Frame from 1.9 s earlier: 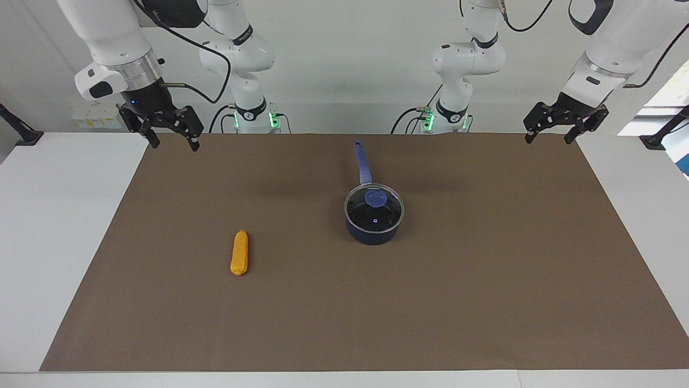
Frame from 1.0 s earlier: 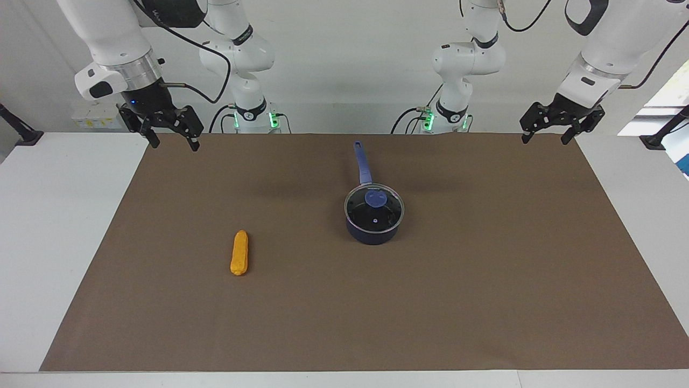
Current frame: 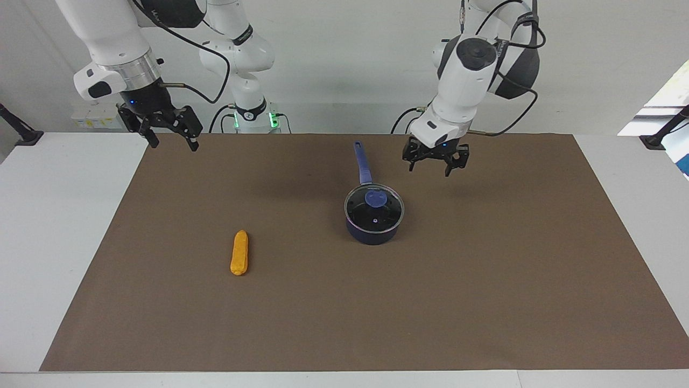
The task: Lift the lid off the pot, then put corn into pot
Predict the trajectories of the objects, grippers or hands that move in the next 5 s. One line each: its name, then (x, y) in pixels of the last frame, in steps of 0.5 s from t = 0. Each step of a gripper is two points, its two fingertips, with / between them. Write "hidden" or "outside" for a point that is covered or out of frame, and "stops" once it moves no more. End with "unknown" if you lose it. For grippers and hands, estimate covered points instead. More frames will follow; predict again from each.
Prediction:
glass lid with blue knob: (375, 207) (375, 207) (375, 207) (375, 207) (375, 207) (373, 201) (430, 198) (476, 201) (502, 204) (529, 206) (531, 208)
yellow corn cob: (239, 252) (239, 252) (239, 252) (239, 252) (239, 252) (239, 252) (239, 252) (239, 252) (241, 253) (245, 253) (304, 223)
robot's left gripper: (411, 169)/(444, 174) (363, 192)/(394, 195) (354, 188)/(384, 191) (362, 196)/(392, 197) (363, 198)/(387, 199) (362, 191)/(383, 192) (417, 180)/(440, 183) (487, 191)/(511, 197) (529, 191)/(553, 199) (529, 197)/(550, 203) (525, 196)/(546, 202)
robot's right gripper: (156, 145)/(193, 148) (154, 145)/(191, 148) (153, 146)/(190, 150) (157, 175)/(194, 178) (178, 219)/(213, 222) (203, 245)/(237, 247) (216, 255)/(248, 256) (224, 260)/(254, 257) (235, 261)/(248, 260) (250, 255)/(263, 253) (302, 225)/(316, 223)

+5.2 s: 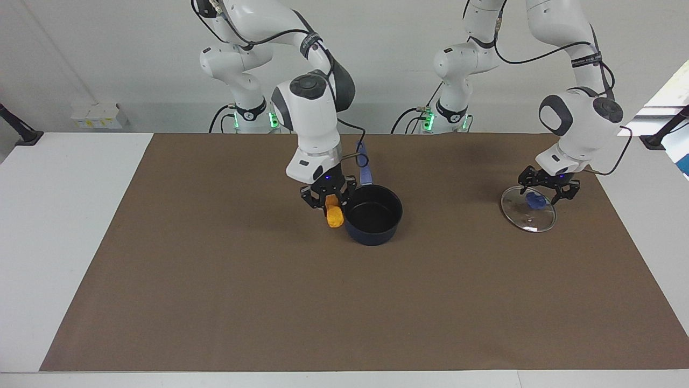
yellow corn cob: (333, 208) (350, 196) (370, 194) (372, 207) (372, 213) stops
robot's left gripper: (523, 193)/(551, 202) (526, 194)/(556, 202) (511, 186)/(544, 188) (523, 157)/(558, 159) (527, 148)/(563, 150) stops
robot's right gripper: (325, 215)/(339, 212) (342, 203)/(355, 199) (362, 201)/(375, 198) (365, 213)/(377, 211) (366, 219)/(378, 217) (365, 220)/(378, 218) (364, 222)/(379, 219) (365, 220)/(385, 216) (357, 208)/(382, 204) (279, 190)/(315, 190) (189, 172)/(224, 177)

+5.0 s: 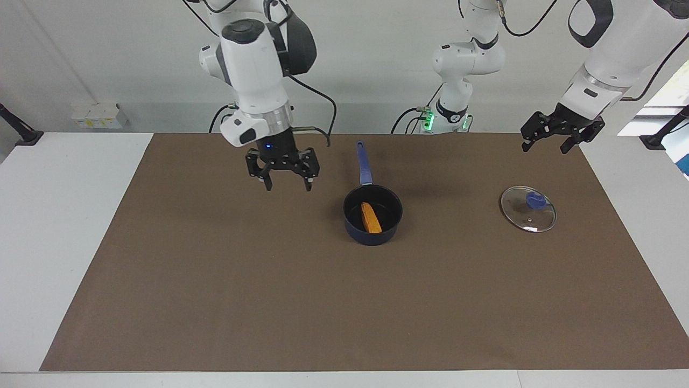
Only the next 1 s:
robot's right gripper: (193, 173)/(229, 178) (145, 140)/(179, 148) (154, 135)/(189, 142)

